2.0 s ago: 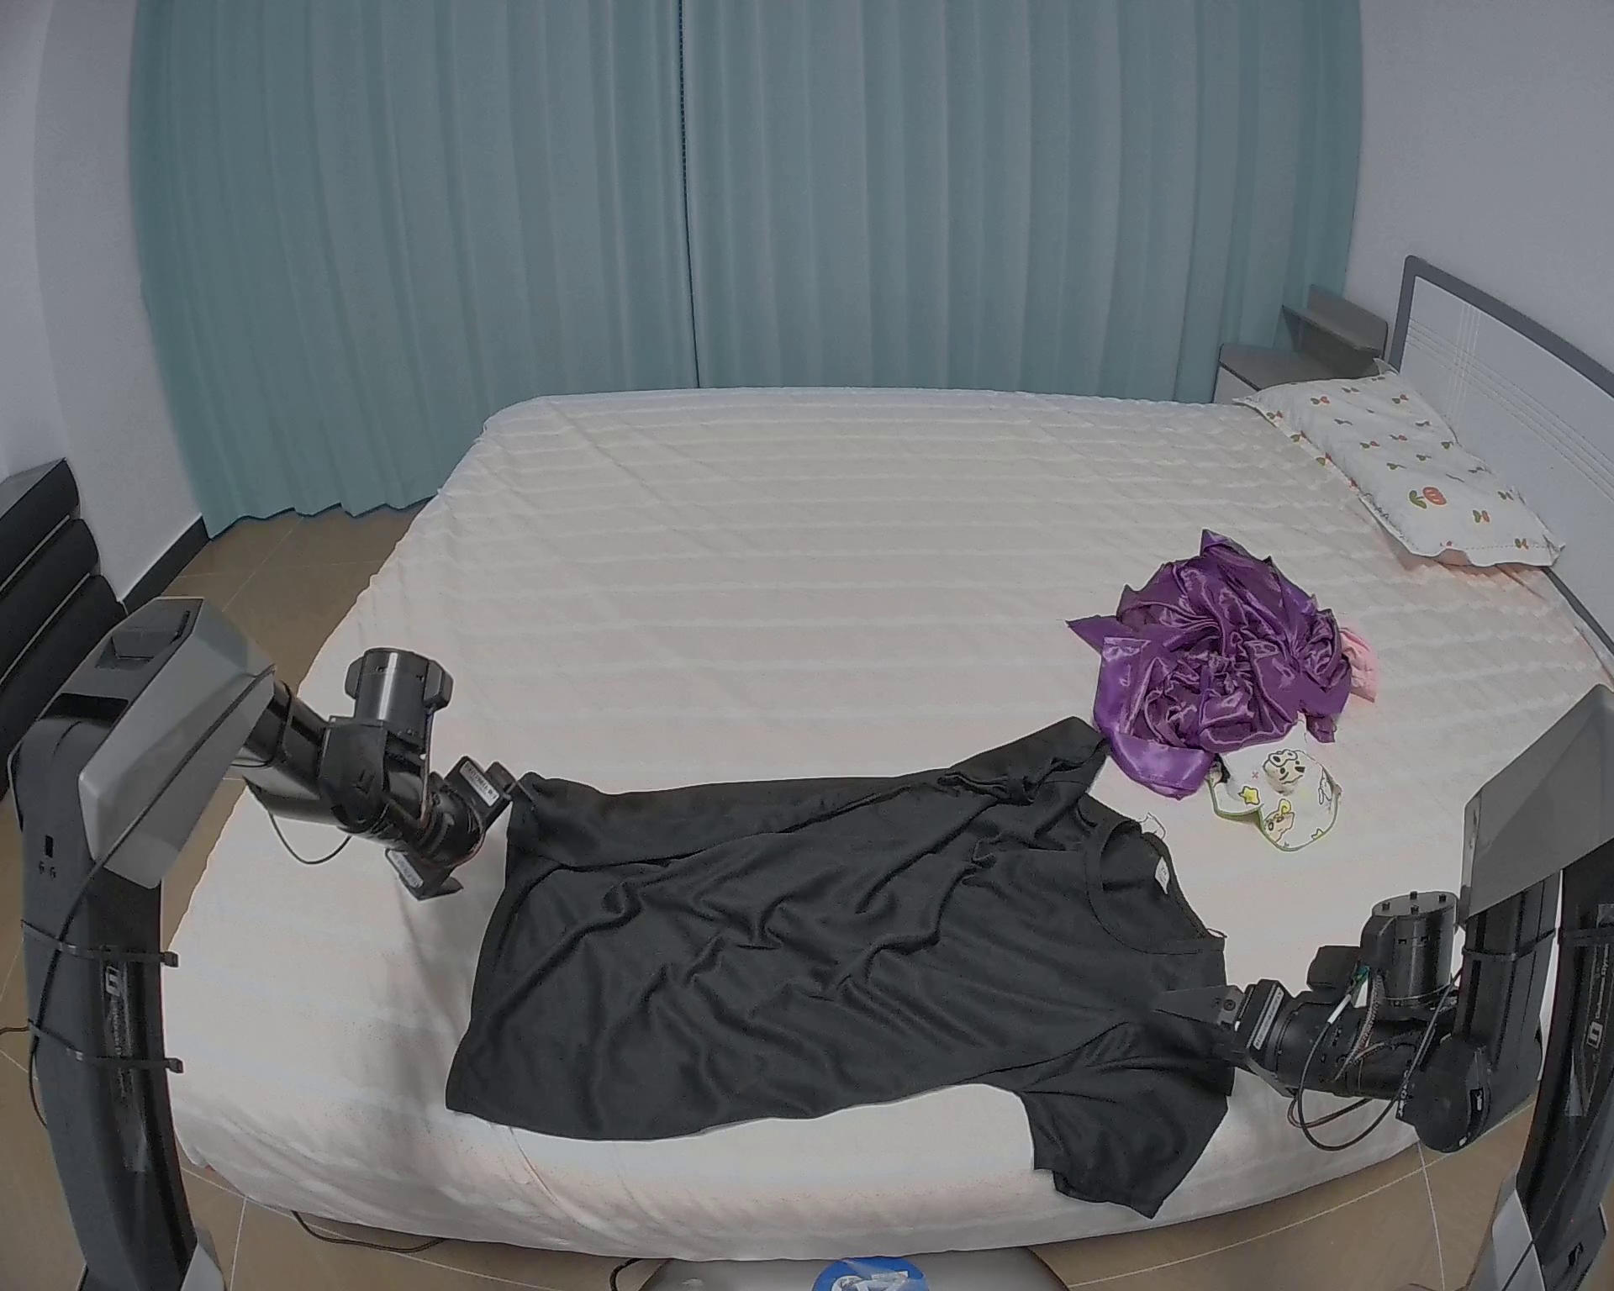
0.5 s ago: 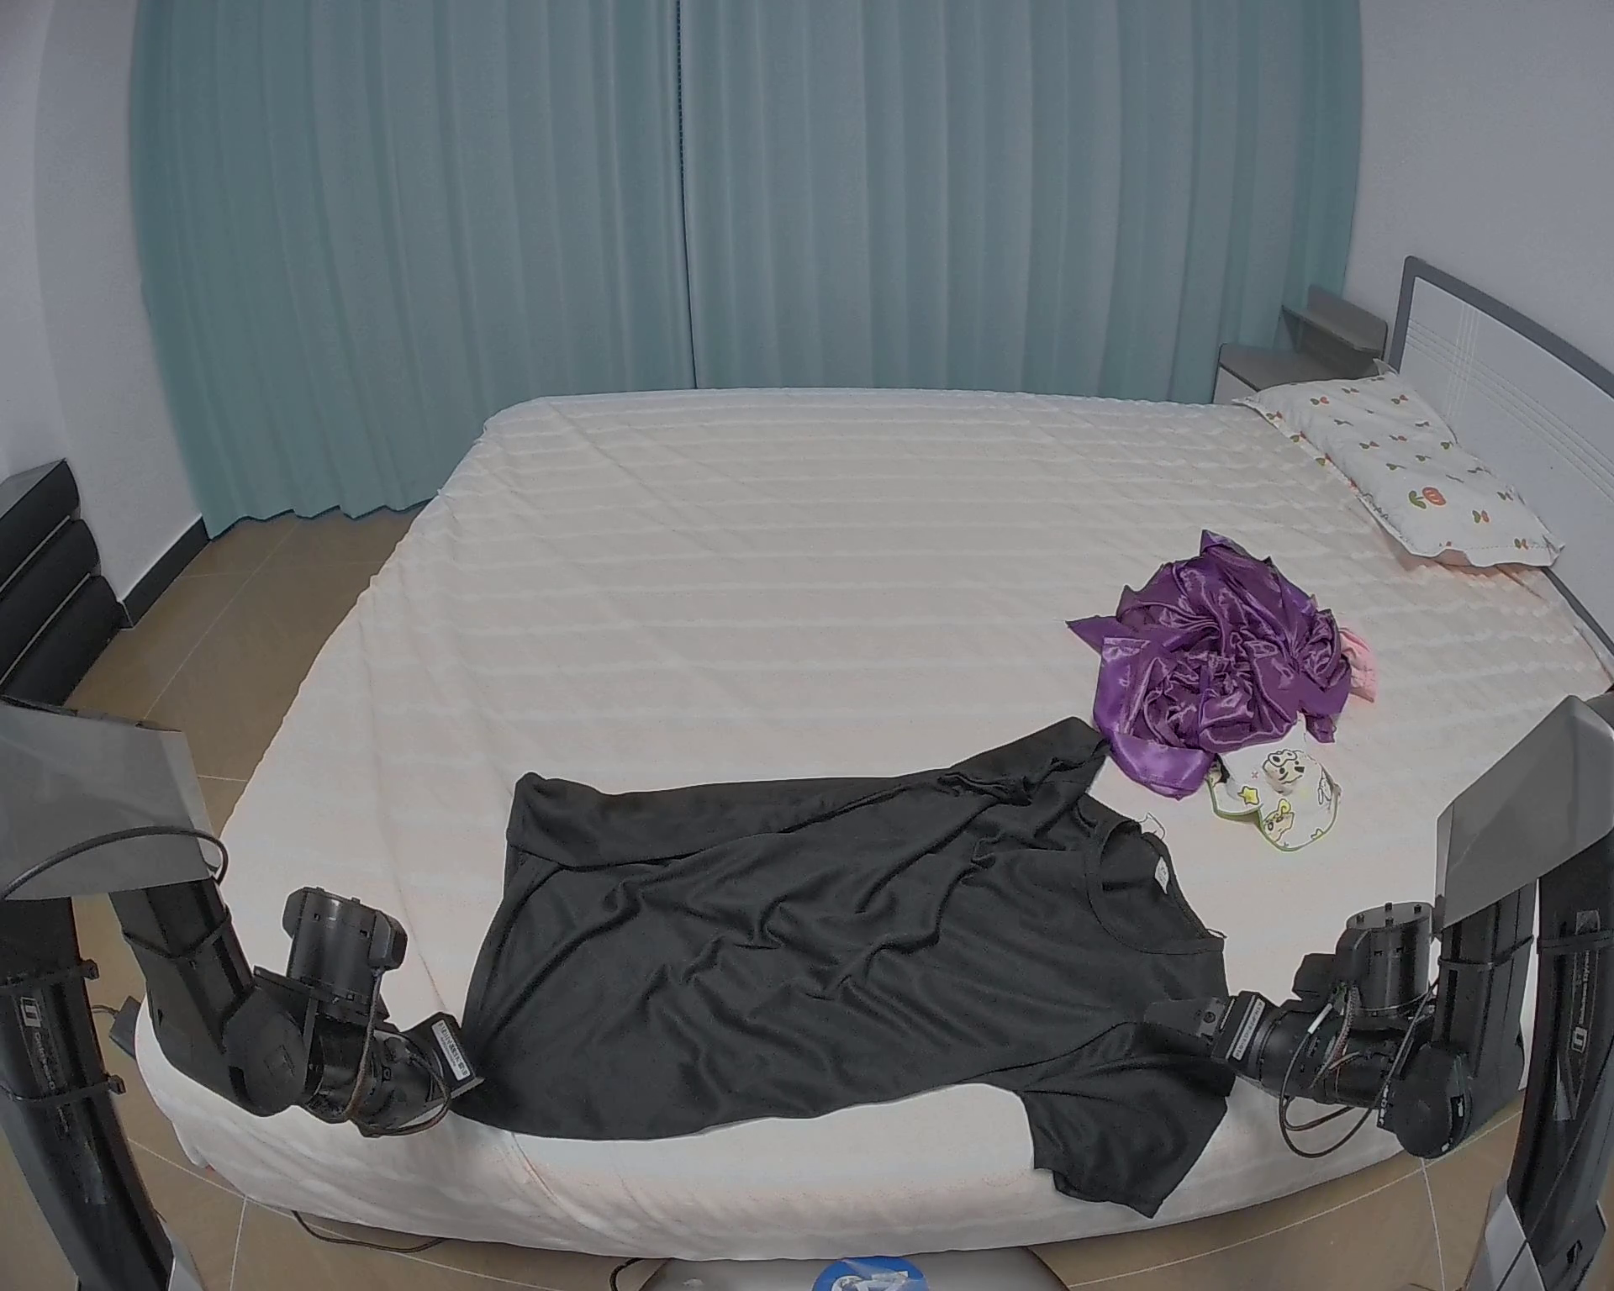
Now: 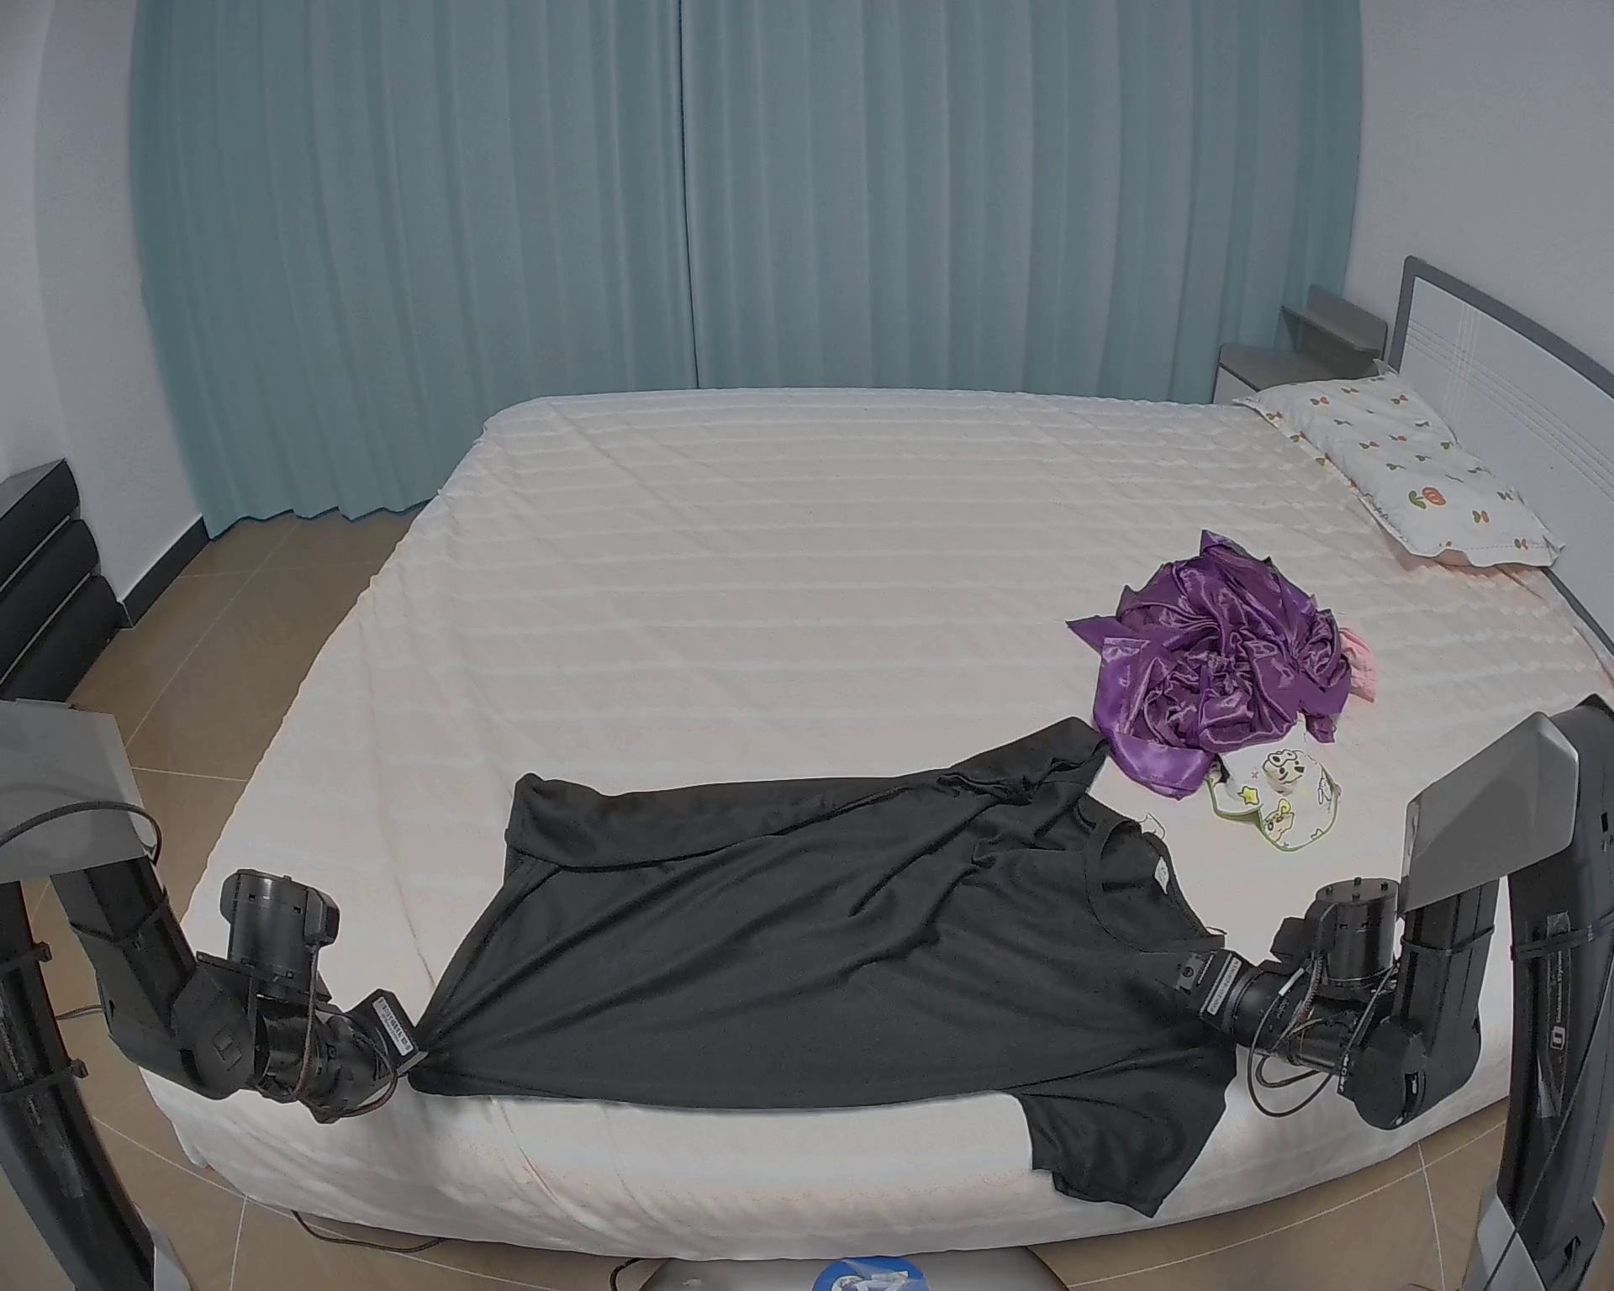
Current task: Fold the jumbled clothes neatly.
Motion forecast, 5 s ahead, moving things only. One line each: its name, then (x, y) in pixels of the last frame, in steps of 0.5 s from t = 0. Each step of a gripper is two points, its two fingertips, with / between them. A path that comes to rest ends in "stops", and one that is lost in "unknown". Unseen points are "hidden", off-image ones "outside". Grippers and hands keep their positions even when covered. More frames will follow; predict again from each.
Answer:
robot's right gripper: (1145, 953)/(1209, 996) (1166, 882)/(1226, 930) (1149, 870)/(1214, 914) (1153, 867)/(1157, 869) (1156, 767)/(1159, 769) (1124, 782)/(1190, 815) (1184, 861)/(1246, 898) (1156, 1017)/(1227, 1030) (1141, 1058)/(1200, 1065) (1213, 1088)/(1217, 1088) (1256, 1116)/(1260, 1116)

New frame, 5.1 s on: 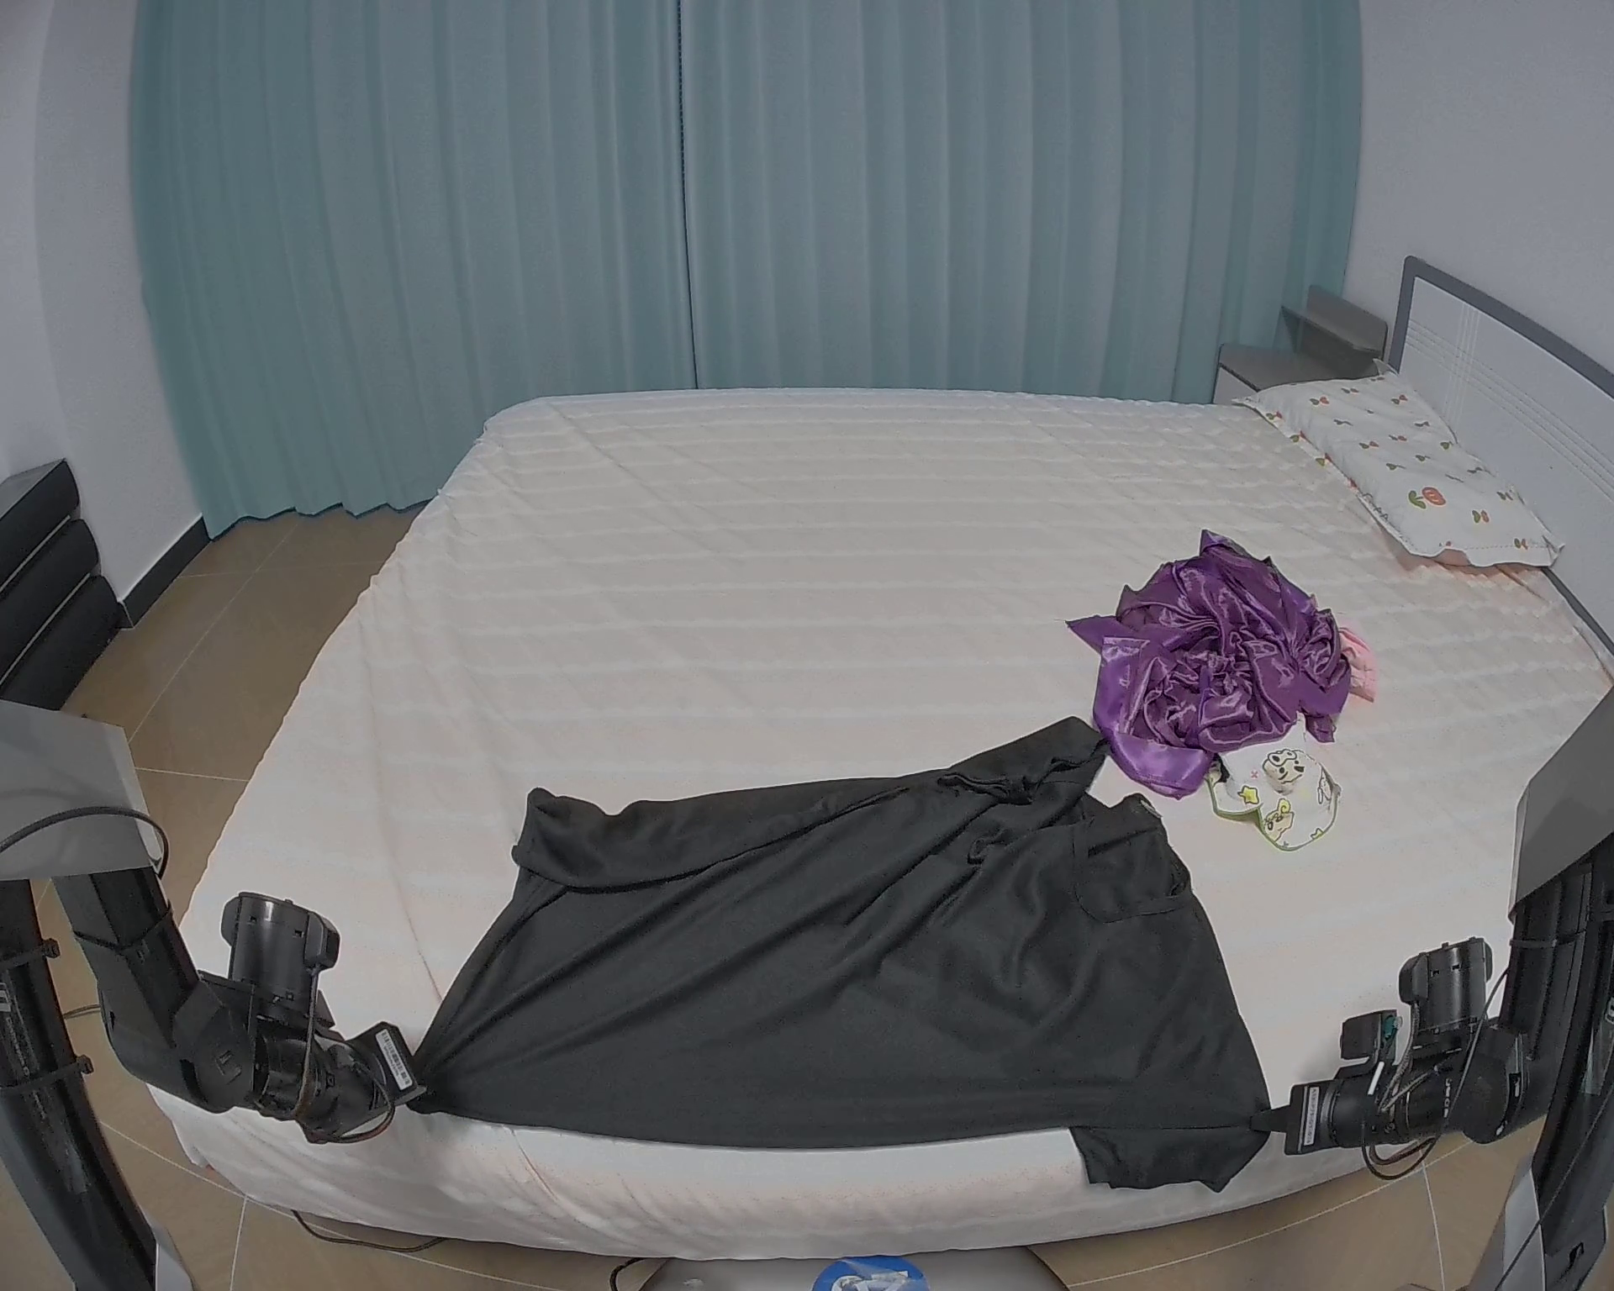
black T-shirt: (873, 968) (872, 978) (871, 987) (875, 992) (903, 996) (906, 1005) (908, 1030) stops
robot's left gripper: (405, 1101)/(410, 1098) (395, 1149)/(422, 1142) (375, 1152)/(474, 1120) (365, 1115)/(455, 1070) (366, 1105)/(454, 1059) (379, 1068)/(457, 1003) (397, 1012)/(473, 939) (460, 933)/(530, 849) (515, 950)/(593, 875) (561, 908)/(565, 905) (537, 780)/(541, 775)
robot's right gripper: (1263, 1119)/(1267, 1118) (1262, 1132)/(1283, 1127) (1223, 1053)/(1288, 1071) (1188, 988)/(1238, 1032) (1183, 993)/(1232, 1040) (1179, 996)/(1232, 1042) (1168, 1006)/(1223, 1049) (1164, 1010)/(1220, 1053) (1166, 1012)/(1223, 1055) (1169, 1013)/(1227, 1056) (1169, 873)/(1217, 931)

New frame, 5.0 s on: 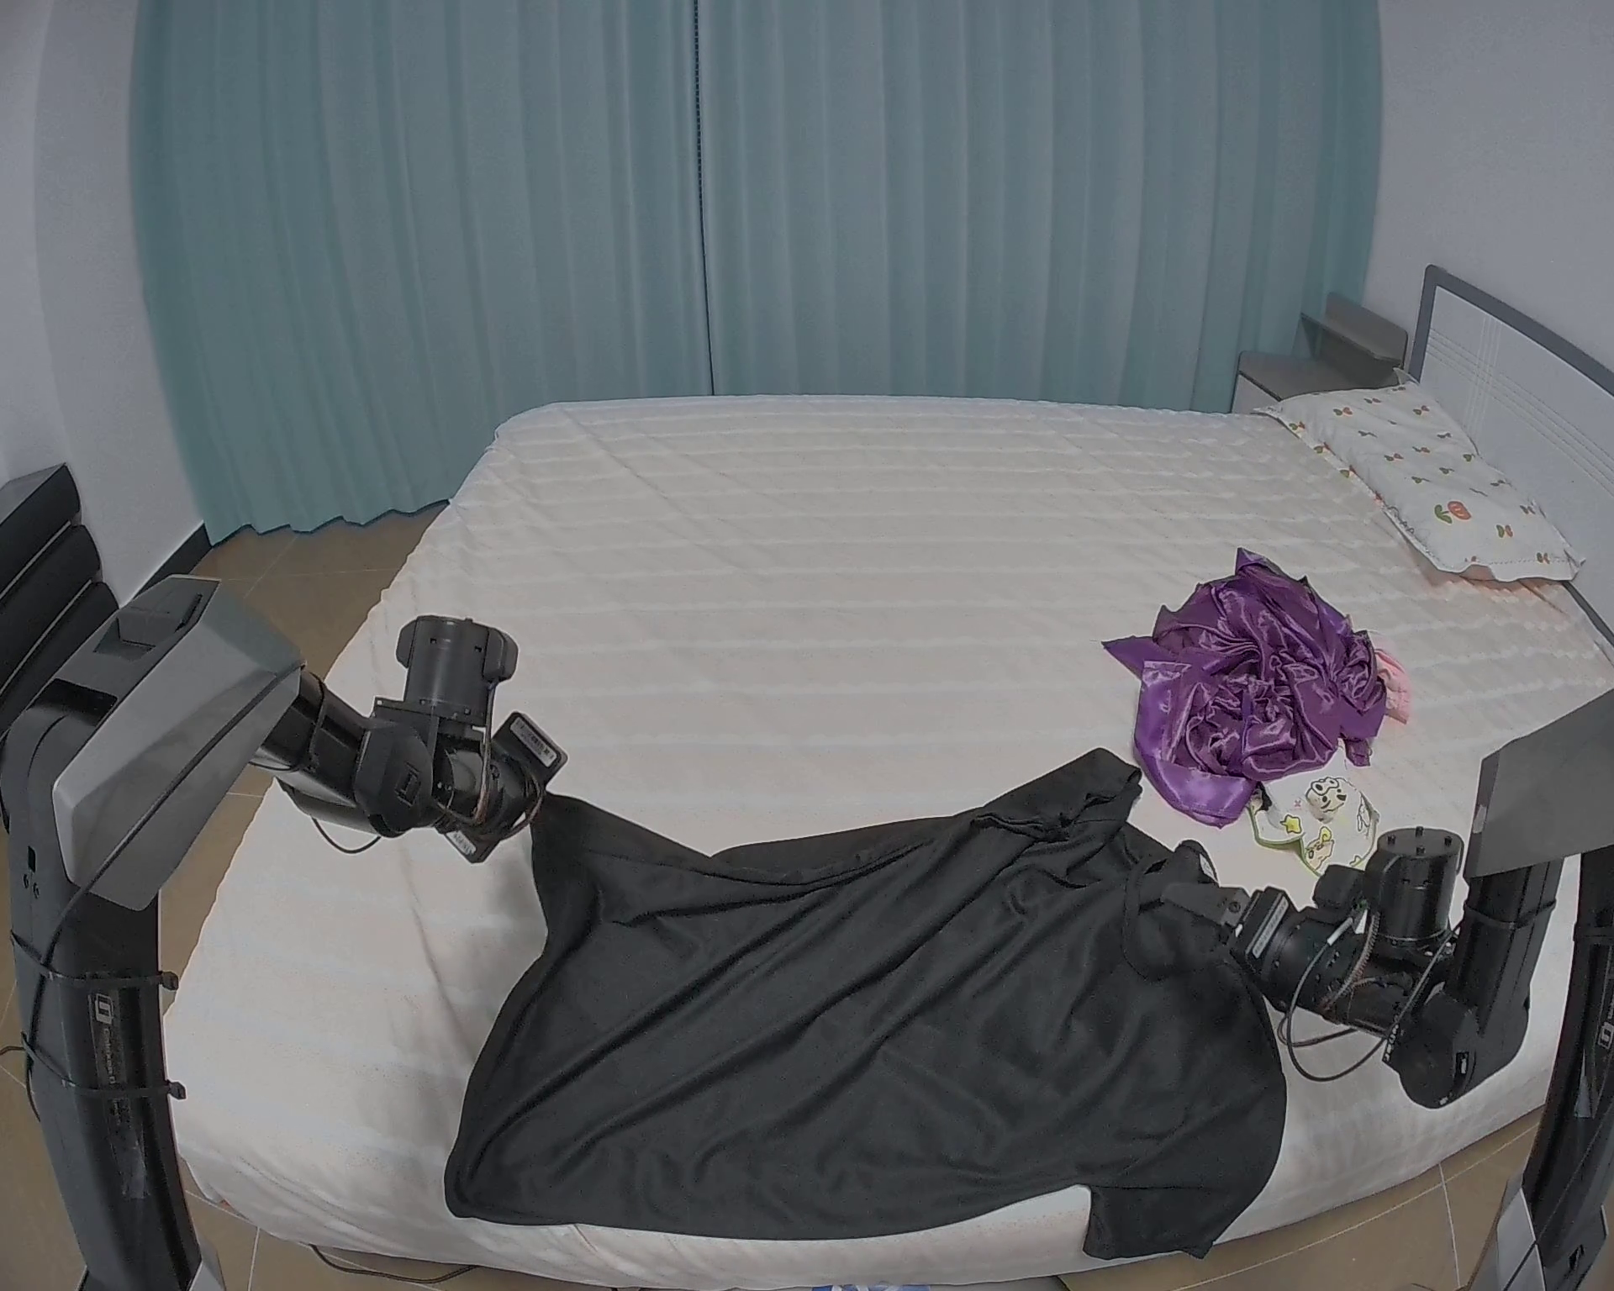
black T-shirt: (900, 1029) (873, 1008) (858, 1000) (846, 995) (835, 991) (835, 974) (835, 965) (835, 970) (835, 975) (834, 970) (833, 951)
robot's left gripper: (537, 780)/(541, 775) (504, 720)/(507, 715) (478, 738)/(480, 732) (449, 734)/(450, 729) (452, 741)/(453, 735) (452, 740)/(453, 735) (478, 727)/(479, 722) (487, 741)/(488, 736) (487, 747)/(489, 742) (486, 749)/(488, 744) (466, 730)/(468, 726)
robot's right gripper: (1169, 873)/(1217, 931) (1119, 763)/(1177, 824) (1087, 733)/(1160, 769) (1064, 753)/(1135, 784) (1050, 774)/(1106, 797) (1095, 743)/(1098, 745) (1136, 709)/(1140, 712) (1078, 738)/(1141, 777) (1066, 752)/(1133, 777) (1093, 770)/(1097, 772) (1145, 688)/(1148, 690)

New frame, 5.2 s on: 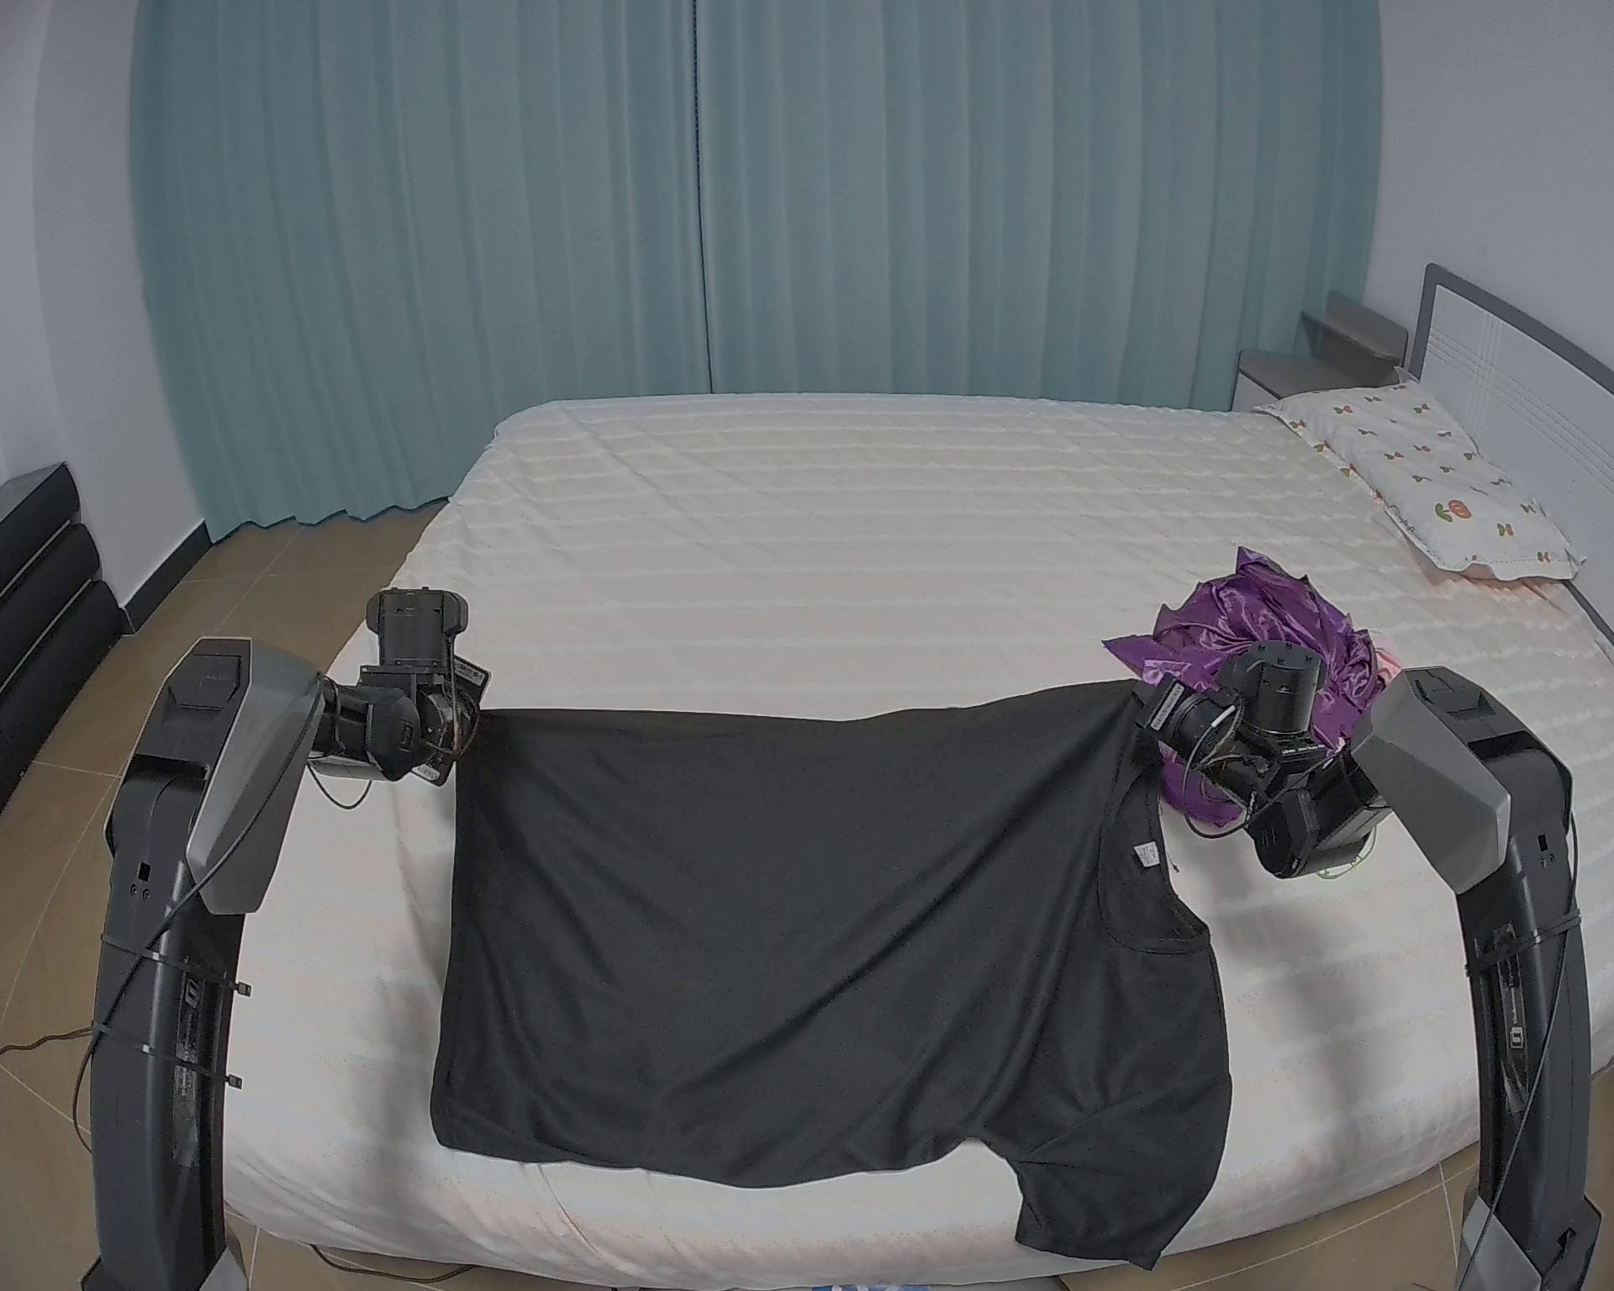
black T-shirt: (832, 943) (827, 934) (827, 948) (829, 943) (832, 930) (835, 918) (837, 910) (837, 909) (837, 908) (847, 926) (863, 956)
robot's left gripper: (457, 713)/(459, 708) (461, 731)/(465, 724) (441, 794)/(487, 714) (421, 856)/(471, 769) (407, 1025)/(470, 937) (426, 1077)/(503, 1000) (472, 1066)/(477, 1062) (463, 1069)/(468, 1065) (461, 1075)/(466, 1071) (452, 1100)/(457, 1096) (452, 1144)/(457, 1142)
robot's right gripper: (1149, 680)/(1152, 682) (1138, 691)/(1142, 694) (1104, 701)/(1170, 740) (1115, 771)/(1183, 821) (1122, 875)/(1188, 935) (1132, 951)/(1199, 1010) (1131, 1010)/(1210, 1047) (1114, 993)/(1191, 1030) (1172, 1017)/(1176, 1019) (1226, 1036)/(1230, 1037) (1243, 1071)/(1247, 1071)

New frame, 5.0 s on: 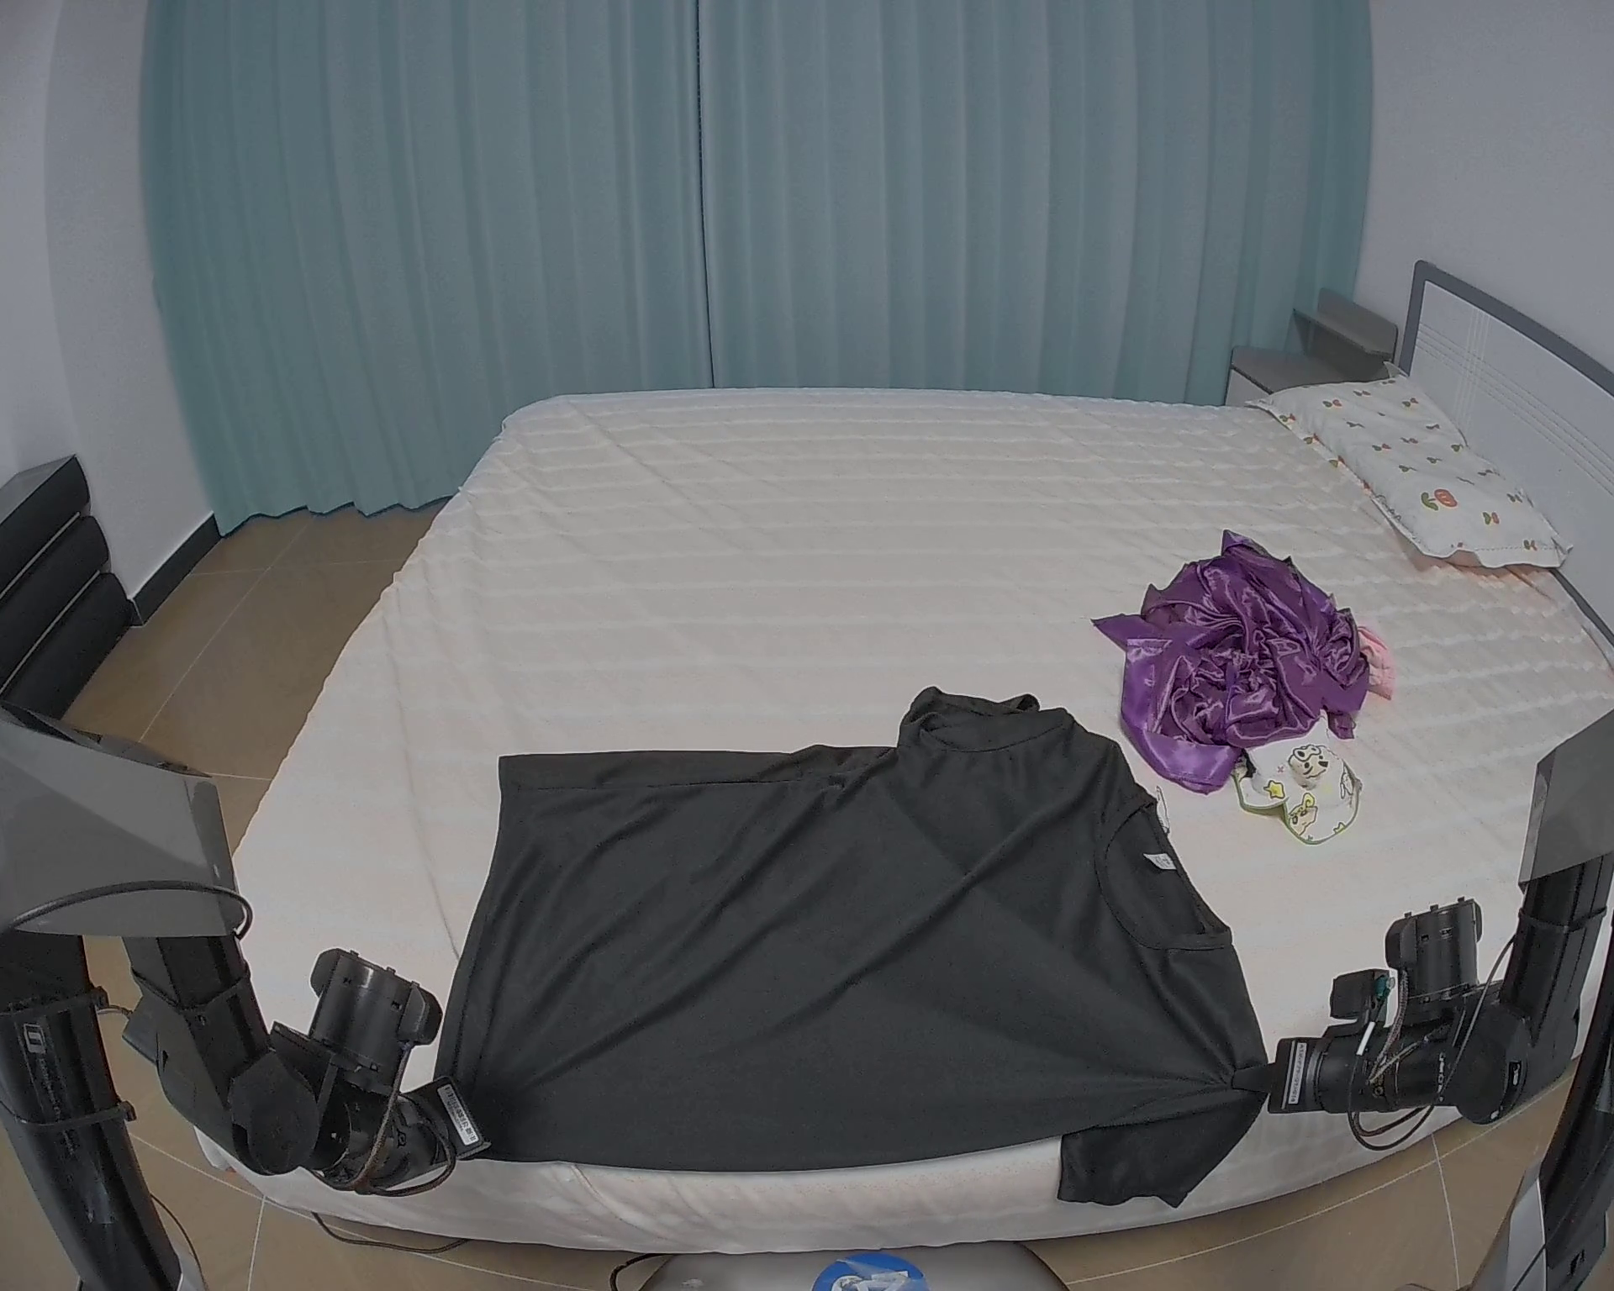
black T-shirt: (863, 956) (863, 957) (863, 958) (854, 956) (868, 942) (881, 925) (887, 913) (944, 919) (967, 924) (962, 928) (951, 933)
robot's left gripper: (452, 1144)/(457, 1142) (413, 1161)/(514, 1118) (414, 1118)/(506, 1062) (408, 1110)/(495, 1052) (412, 1117)/(499, 1059) (416, 1118)/(503, 1060) (408, 1104)/(491, 1041) (404, 1093)/(483, 1026) (484, 1073)/(553, 981) (529, 1079)/(598, 981) (532, 1084)/(602, 987)
robot's right gripper: (1243, 1071)/(1247, 1071) (1197, 1042)/(1268, 1056) (1224, 885)/(1281, 937) (1214, 871)/(1273, 924) (1215, 875)/(1274, 928) (1210, 876)/(1270, 928) (1208, 862)/(1267, 913) (1222, 822)/(1285, 865) (1267, 787)/(1323, 824) (1241, 813)/(1296, 844) (1220, 828)/(1270, 859)

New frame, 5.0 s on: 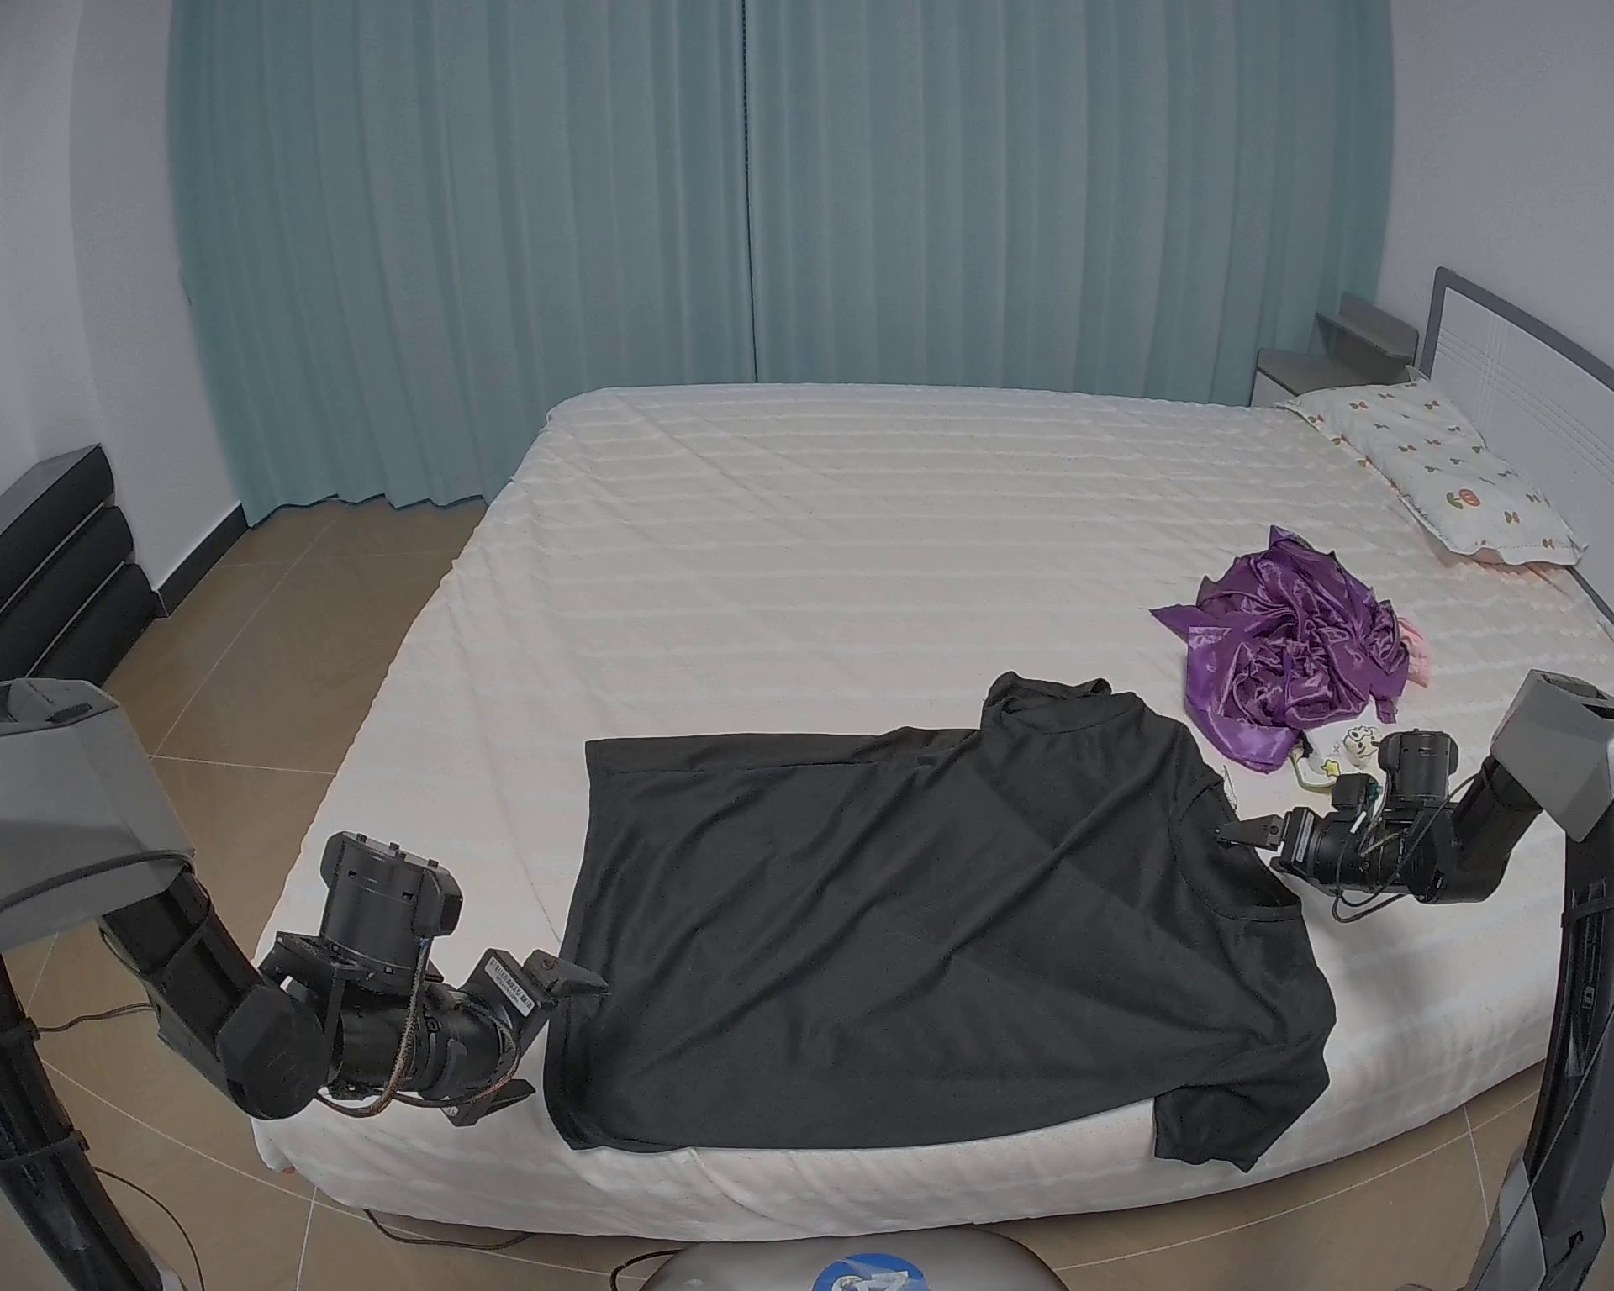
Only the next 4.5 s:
black T-shirt: (951, 933) (951, 933) (956, 930) (958, 927) (955, 910) (939, 890) (879, 892) (833, 904) stops
robot's left gripper: (532, 1084)/(602, 987) (530, 1084)/(600, 987) (522, 1088)/(593, 993) (522, 1092)/(594, 997) (537, 1108)/(613, 1016) (542, 1098)/(617, 1003) (536, 1080)/(611, 986) (447, 1093)/(533, 1018) (398, 1087)/(477, 1021) (415, 1089)/(494, 1027)
robot's right gripper: (1220, 828)/(1270, 859) (1259, 846)/(1261, 848) (1292, 838)/(1294, 840) (1279, 814)/(1324, 850) (1292, 849)/(1339, 895) (1285, 892)/(1336, 933) (1263, 907)/(1316, 944) (1202, 923)/(1264, 953) (1180, 982)/(1241, 1014) (1180, 985)/(1241, 1019)

